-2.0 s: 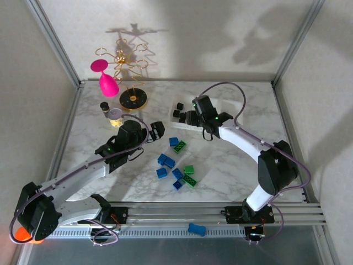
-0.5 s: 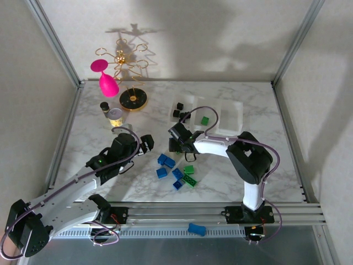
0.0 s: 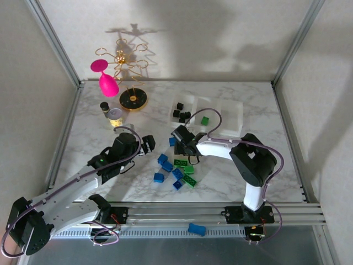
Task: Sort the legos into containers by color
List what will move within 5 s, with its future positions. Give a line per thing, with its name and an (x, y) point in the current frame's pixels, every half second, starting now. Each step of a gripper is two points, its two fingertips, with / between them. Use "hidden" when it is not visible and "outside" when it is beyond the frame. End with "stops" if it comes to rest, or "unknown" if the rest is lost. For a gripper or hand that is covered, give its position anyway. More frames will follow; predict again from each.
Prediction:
long green lego brick: (180, 163) (180, 163) (180, 163) (180, 164) hidden hidden hidden hidden hidden (208, 110) (208, 110)
robot's left gripper: (132, 143)/(150, 138) (132, 143)/(150, 138) (131, 142)/(149, 137) (130, 142)/(148, 137) (130, 142)/(148, 137) (137, 137)/(155, 132) (141, 134)/(159, 130) (142, 133)/(159, 129) (140, 132)/(158, 128) (133, 139)/(150, 134) (132, 142)/(149, 137)
robot's right gripper: (179, 149)/(191, 149) (174, 155)/(190, 153) (172, 161)/(189, 160) (174, 163)/(187, 162) (174, 157)/(186, 157) (195, 122)/(207, 124) (198, 107)/(209, 108) (198, 102)/(211, 102) (195, 107)/(211, 107) (183, 156)/(200, 152) (181, 168)/(195, 165)

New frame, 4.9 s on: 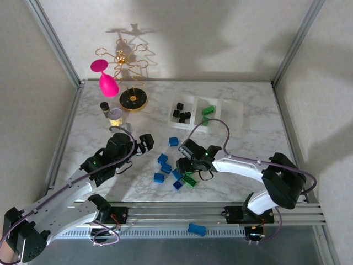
small green lego brick: (189, 169) hidden hidden hidden hidden (208, 115) stops
robot's left gripper: (132, 142)/(149, 137) (132, 142)/(149, 137) (132, 142)/(150, 137) (137, 136)/(154, 131) (141, 130)/(159, 126) (141, 129)/(159, 125) (142, 128)/(160, 125) (142, 138)/(158, 134) (142, 144)/(157, 139) stops
robot's right gripper: (181, 167)/(196, 165) (183, 169)/(193, 167) (184, 167)/(192, 166) (193, 127)/(201, 128) (201, 107)/(209, 107) (201, 103)/(211, 104) (196, 107)/(209, 108) (191, 146)/(205, 144) (186, 175)/(200, 170) (185, 186)/(198, 180) (190, 183)/(197, 180)

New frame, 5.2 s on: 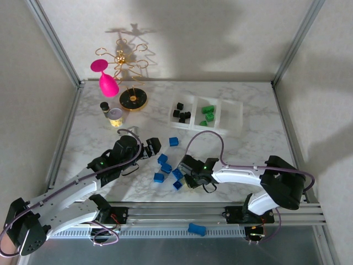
robot's left gripper: (141, 146)/(157, 141) (143, 141)/(160, 136) (148, 134)/(165, 130) (149, 132)/(167, 128) (149, 130)/(166, 126) (141, 133)/(158, 128) (132, 138)/(150, 132) (131, 139)/(149, 133) (132, 139)/(150, 133) (142, 137)/(159, 132) (156, 133)/(173, 130)
robot's right gripper: (190, 181)/(195, 179) (190, 148)/(196, 147) (200, 115)/(206, 115) (200, 110)/(207, 110) (198, 107)/(208, 107) (176, 126)/(189, 125) (165, 141)/(180, 140) (167, 140)/(177, 139) (169, 139)/(177, 138) (197, 120)/(205, 121) (227, 114)/(235, 117)

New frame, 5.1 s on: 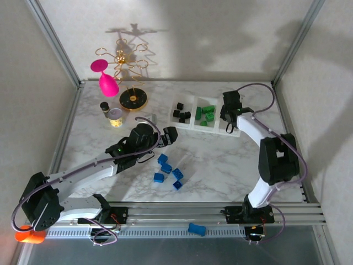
robot's left gripper: (157, 133)/(174, 130) (158, 132)/(175, 129) (151, 131)/(169, 128) (138, 143)/(156, 138) (127, 148)/(145, 141) (123, 149)/(140, 141) (122, 149)/(140, 140) (123, 148)/(141, 139) (139, 137)/(157, 132) (150, 134)/(168, 130) (151, 134)/(169, 130)
robot's right gripper: (227, 113)/(234, 116) (226, 105)/(237, 109) (209, 111)/(222, 114) (176, 143)/(191, 141) (160, 160)/(175, 154) (156, 160)/(169, 153) (158, 160)/(167, 155) (165, 147)/(172, 145) (210, 118)/(218, 119) (226, 111)/(234, 113) (226, 102)/(236, 105)

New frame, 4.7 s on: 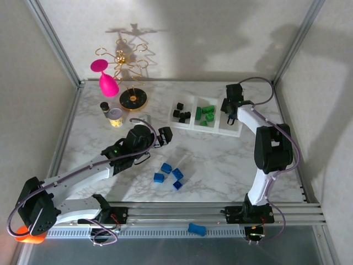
robot's left gripper: (151, 134)/(168, 130) (151, 133)/(169, 130) (146, 133)/(164, 129) (133, 141)/(151, 135) (126, 146)/(144, 138) (126, 147)/(143, 140) (126, 147)/(143, 140) (126, 147)/(143, 140) (128, 147)/(146, 139) (144, 138)/(162, 134) (153, 135)/(170, 131)
robot's right gripper: (227, 106)/(235, 109) (225, 103)/(235, 106) (208, 117)/(220, 119) (179, 147)/(192, 145) (163, 166)/(176, 160) (160, 168)/(173, 161) (163, 167)/(173, 162) (166, 166)/(172, 162) (172, 153)/(177, 151) (216, 122)/(222, 123) (226, 112)/(233, 114)

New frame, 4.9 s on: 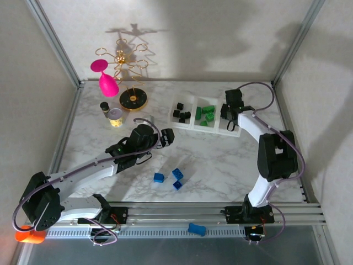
robot's left gripper: (152, 135)/(170, 132) (153, 133)/(171, 130) (146, 133)/(164, 130) (134, 142)/(151, 136) (130, 145)/(147, 138) (129, 146)/(147, 139) (130, 146)/(147, 139) (140, 138)/(158, 133) (151, 133)/(168, 129) (152, 132)/(170, 128) (152, 130)/(170, 126)
robot's right gripper: (226, 112)/(232, 114) (224, 108)/(234, 111) (205, 119)/(217, 120) (180, 155)/(194, 151) (171, 174)/(184, 168) (175, 173)/(183, 170) (175, 168)/(180, 166) (197, 134)/(202, 134) (218, 114)/(224, 115) (227, 109)/(232, 110) (225, 104)/(234, 107)

